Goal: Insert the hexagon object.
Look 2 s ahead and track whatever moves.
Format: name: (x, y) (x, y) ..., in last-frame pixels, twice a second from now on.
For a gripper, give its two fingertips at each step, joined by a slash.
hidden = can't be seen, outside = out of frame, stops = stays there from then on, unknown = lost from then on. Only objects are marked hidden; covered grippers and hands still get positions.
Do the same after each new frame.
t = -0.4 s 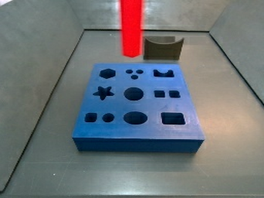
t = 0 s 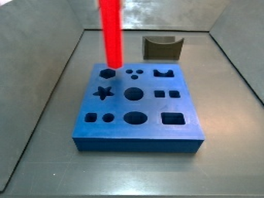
red hexagonal peg: (112, 31) (103, 42) (103, 55) (108, 61) (108, 64)
robot gripper: (98, 9)/(122, 8) (88, 24)/(111, 23) (90, 38)/(112, 37) (96, 45)/(117, 44) (96, 49)/(116, 49)

